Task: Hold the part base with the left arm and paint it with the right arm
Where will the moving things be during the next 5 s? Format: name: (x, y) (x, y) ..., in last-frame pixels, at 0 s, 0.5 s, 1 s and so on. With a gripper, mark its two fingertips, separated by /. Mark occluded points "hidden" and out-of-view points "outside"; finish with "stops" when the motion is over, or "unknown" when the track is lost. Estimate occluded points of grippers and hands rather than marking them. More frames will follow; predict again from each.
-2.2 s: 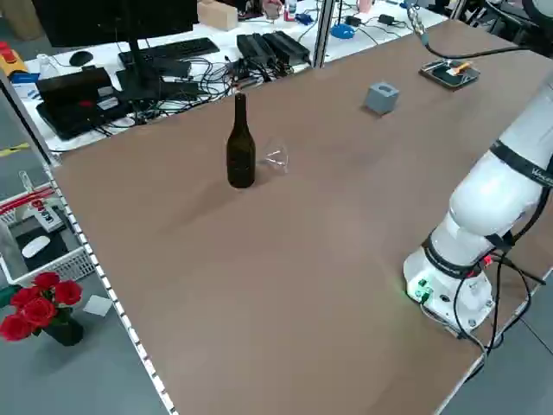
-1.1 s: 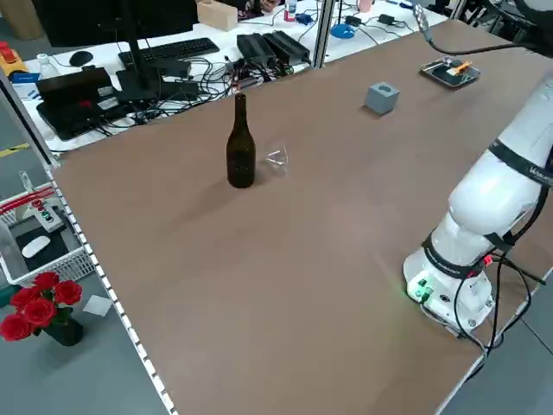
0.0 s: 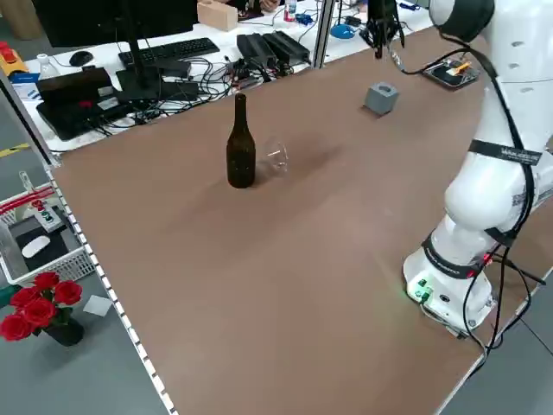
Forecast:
left gripper: (378, 59)/(385, 48) (377, 71)/(384, 60) (376, 83)/(383, 72) (378, 91)/(385, 80) (380, 95)/(388, 84) (382, 96)/(389, 86) (383, 97)/(389, 86) (381, 95)/(388, 86) stops

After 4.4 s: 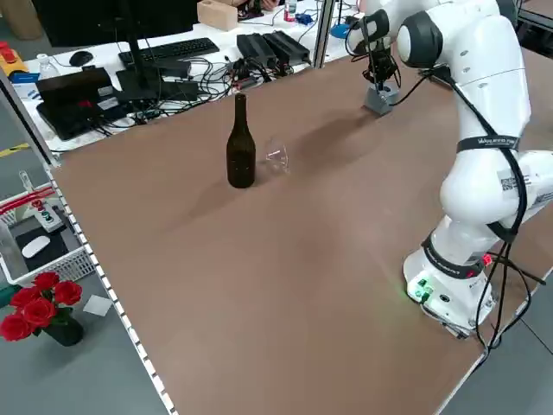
right gripper: (470, 62)/(462, 56) (469, 64)/(463, 59) (468, 66)/(463, 62) (462, 67)/(457, 63) (454, 67)/(450, 63) (451, 67)/(447, 63) (447, 67)/(443, 63) (431, 64)/(427, 60) (427, 64)/(423, 59) (423, 63)/(418, 59) (421, 64)/(416, 60)

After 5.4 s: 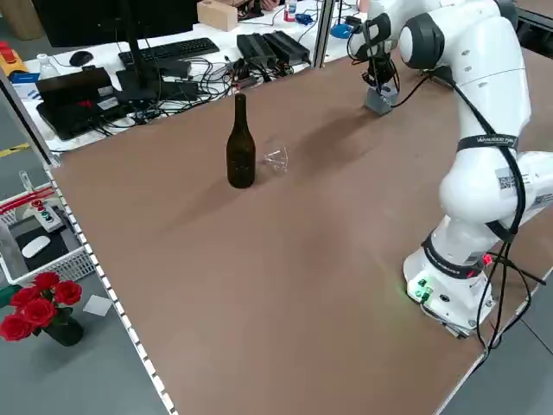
small brush with orange handle: hidden hidden hidden (401, 77) (402, 88) (403, 98) (401, 95) (398, 82) (394, 70) (392, 62) hidden
right gripper: (419, 65)/(415, 61) (415, 67)/(410, 63) (410, 69)/(406, 64) (408, 74)/(404, 70) (410, 84)/(406, 80) (413, 93)/(408, 88) (411, 89)/(407, 85) (407, 78)/(403, 74) (403, 67)/(398, 63) (401, 59)/(396, 55) (408, 56)/(404, 51)

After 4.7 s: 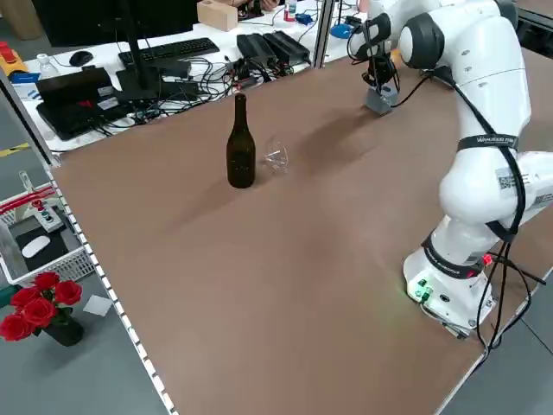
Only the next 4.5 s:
small brush with orange handle: (391, 59) hidden hidden hidden hidden hidden hidden (462, 67) stops
left gripper: (379, 94)/(386, 86) (379, 94)/(386, 86) (379, 94)/(386, 86) (379, 93)/(386, 84) (378, 92)/(386, 82) (368, 82)/(376, 72) (343, 57)/(351, 48) (318, 33)/(327, 24) outside outside
right gripper: (400, 56)/(396, 52) (413, 55)/(409, 51) (426, 54)/(422, 50) (443, 59)/(438, 54) (460, 64)/(455, 59) (472, 60)/(466, 55) (477, 43)/(468, 38) (481, 26)/(470, 21) outside outside

